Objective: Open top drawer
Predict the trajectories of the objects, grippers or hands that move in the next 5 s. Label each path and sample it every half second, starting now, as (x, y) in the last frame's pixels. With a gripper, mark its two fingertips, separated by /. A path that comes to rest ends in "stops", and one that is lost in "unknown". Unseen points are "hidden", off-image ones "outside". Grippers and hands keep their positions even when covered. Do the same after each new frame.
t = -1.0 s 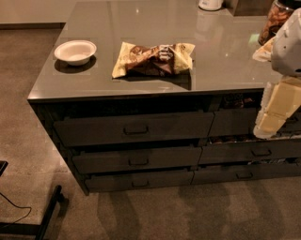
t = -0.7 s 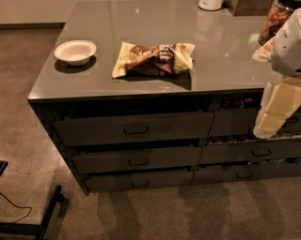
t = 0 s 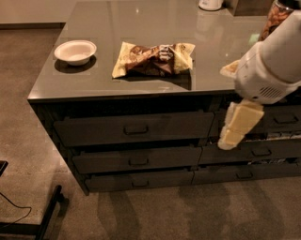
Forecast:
robot gripper with yellow fingers: (224, 147)/(222, 72) (198, 156)/(196, 87) (180, 164)/(179, 101) (173, 164)/(176, 106) (172, 164)/(174, 108) (169, 163)/(171, 111) (166, 159)/(168, 110) (163, 155)/(165, 109) (159, 153)/(162, 109) (159, 153)/(162, 110) (159, 150)/(161, 113)

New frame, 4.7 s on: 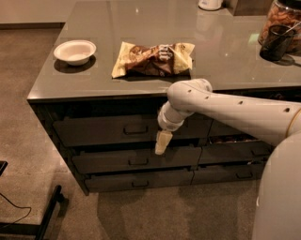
dark gray drawer with metal handle: (134, 128) (134, 130) (134, 133) (134, 135) (134, 135) (134, 135) (134, 134) (134, 133) (134, 133) (134, 133) (134, 136)
robot gripper with yellow fingers: (159, 153)/(161, 110) (159, 148)/(161, 115) (159, 143)/(160, 119) (159, 140)/(159, 123) (159, 140)/(159, 123) (159, 140)/(159, 123) (160, 145)/(161, 119) (163, 154)/(163, 115) (166, 159)/(166, 114) (169, 163)/(169, 116) (172, 167)/(171, 119)

